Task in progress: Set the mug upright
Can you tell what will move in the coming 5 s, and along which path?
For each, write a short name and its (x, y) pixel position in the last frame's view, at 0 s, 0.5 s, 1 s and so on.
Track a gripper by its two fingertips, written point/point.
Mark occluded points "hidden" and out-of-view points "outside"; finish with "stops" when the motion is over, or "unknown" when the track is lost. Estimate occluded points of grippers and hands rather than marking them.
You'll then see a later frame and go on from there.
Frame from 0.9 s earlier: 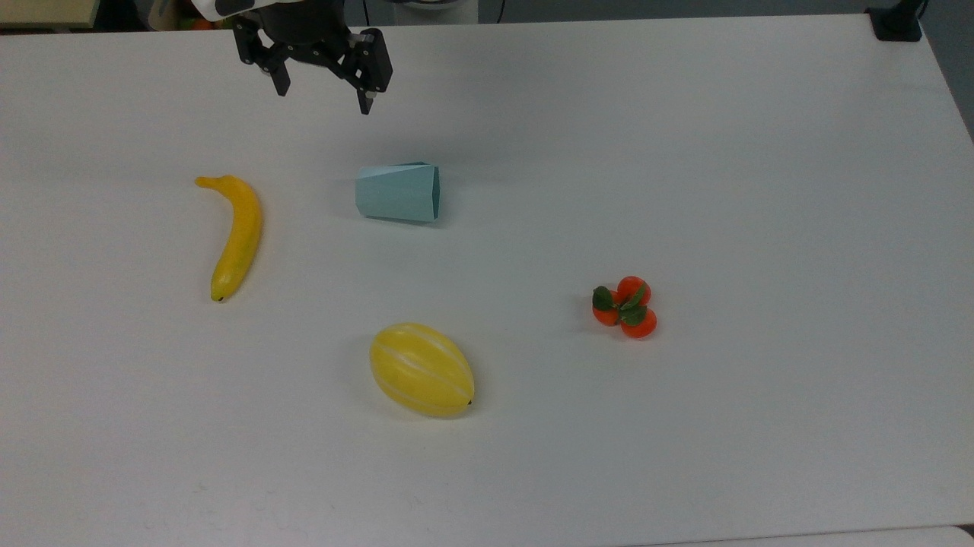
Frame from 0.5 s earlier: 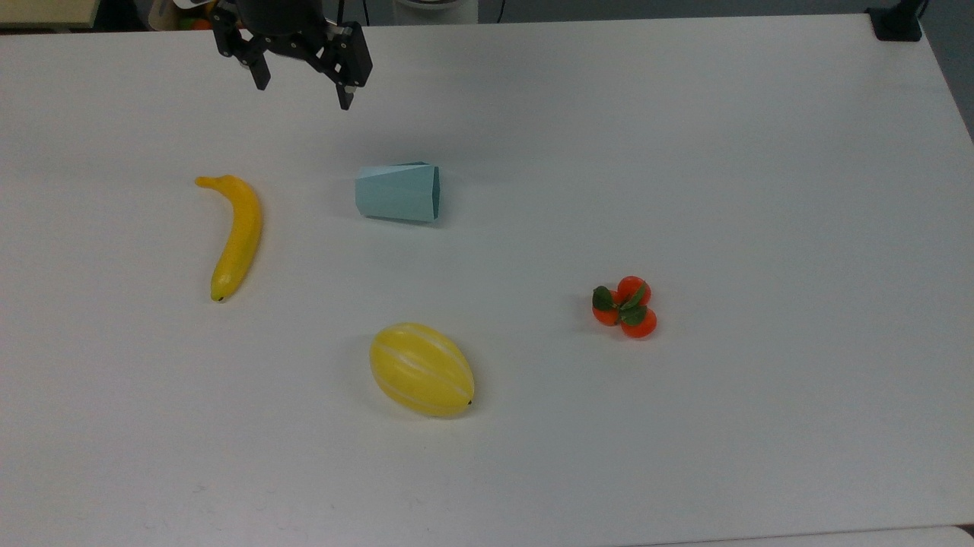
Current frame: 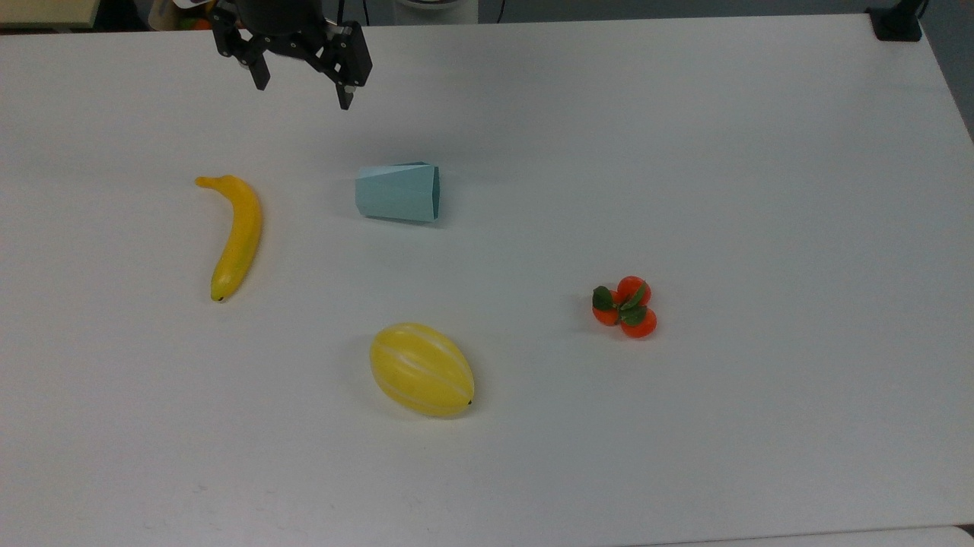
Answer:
teal faceted mug: (399, 191) (399, 191) (399, 191) (399, 191) (399, 191) (400, 190) (414, 195) (402, 201) (401, 200) (406, 210) (411, 223)
gripper: (268, 87)/(343, 104) (272, 92)/(349, 104) (345, 126)/(420, 130) (393, 160)/(460, 169) (391, 171)/(446, 183) (383, 184)/(416, 191) (392, 190)/(397, 191) (365, 202)/(371, 204) (371, 205)/(376, 206) (373, 205)/(378, 207) (352, 198)/(399, 209)

